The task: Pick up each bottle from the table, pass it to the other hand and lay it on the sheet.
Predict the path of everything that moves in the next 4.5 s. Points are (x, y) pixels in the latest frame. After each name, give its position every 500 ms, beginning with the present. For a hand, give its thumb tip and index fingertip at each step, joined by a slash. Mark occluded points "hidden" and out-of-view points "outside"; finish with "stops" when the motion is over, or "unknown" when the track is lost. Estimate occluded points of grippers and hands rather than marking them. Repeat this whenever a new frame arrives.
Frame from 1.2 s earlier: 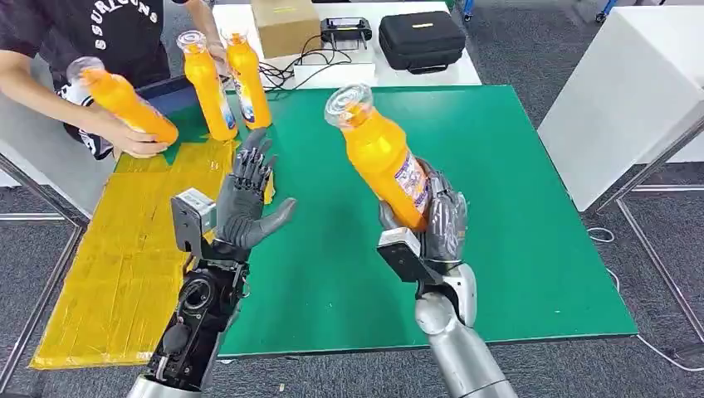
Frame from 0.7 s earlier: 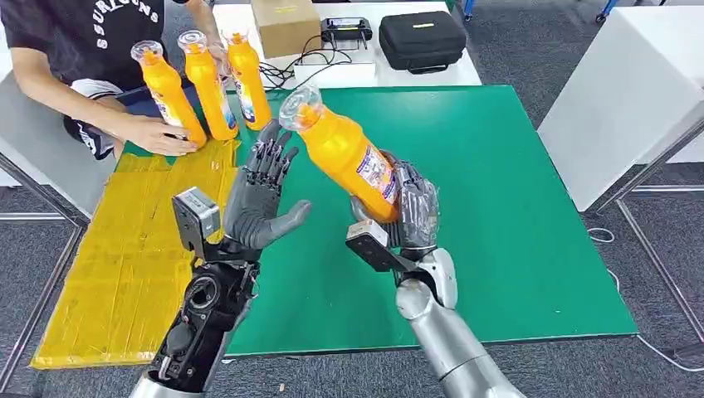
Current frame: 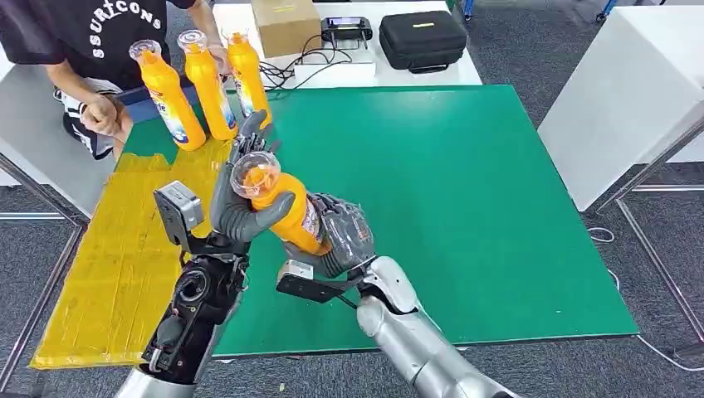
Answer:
orange drink bottle: (284, 207) (283, 208) (283, 208) (283, 208) (282, 209) (271, 206) (243, 197) (195, 176) (174, 183) (175, 225)
left robot hand: (290, 196)/(262, 113) (293, 198)/(260, 115) (289, 192)/(271, 141) (286, 188)/(278, 159) (285, 189)/(278, 162) (275, 185)/(264, 161) (249, 174)/(231, 154) (224, 158)/(197, 137) (237, 167)/(216, 133) (243, 206)/(232, 178)
right robot hand: (288, 244)/(307, 197) (287, 246)/(306, 199) (287, 247)/(305, 200) (287, 247)/(305, 200) (288, 250)/(304, 201) (291, 255)/(308, 201) (297, 263)/(317, 198) (322, 251)/(364, 181) (402, 247)/(491, 168) (413, 238)/(509, 154)

